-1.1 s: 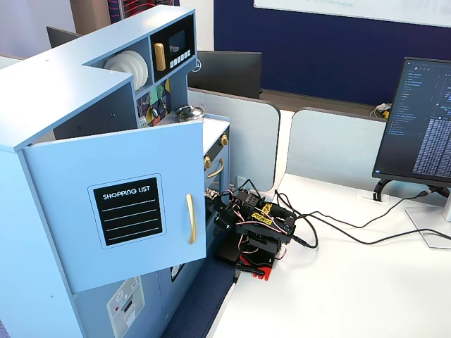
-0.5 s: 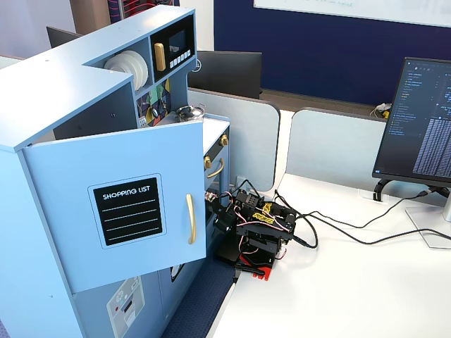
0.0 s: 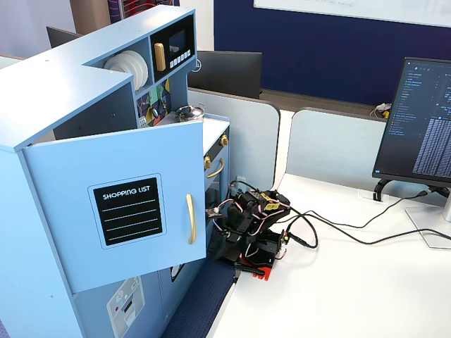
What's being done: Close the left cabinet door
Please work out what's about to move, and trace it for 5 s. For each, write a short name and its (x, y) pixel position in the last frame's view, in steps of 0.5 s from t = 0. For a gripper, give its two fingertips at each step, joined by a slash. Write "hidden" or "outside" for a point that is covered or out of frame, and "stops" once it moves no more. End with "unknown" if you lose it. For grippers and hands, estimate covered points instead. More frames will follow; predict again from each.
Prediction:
blue cabinet door with shopping list: (125, 203) (125, 203) (125, 202) (124, 202) (115, 191) (102, 186) (94, 183) stops
black robot gripper: (208, 254)/(214, 259) (214, 259)/(223, 264) (214, 260)/(224, 265) (205, 256)/(215, 264) (172, 240)/(179, 249) (150, 214)/(155, 223) (149, 205)/(152, 211) (180, 220)/(183, 222) (208, 229)/(210, 231) (214, 234)/(216, 236) (214, 234)/(216, 236)

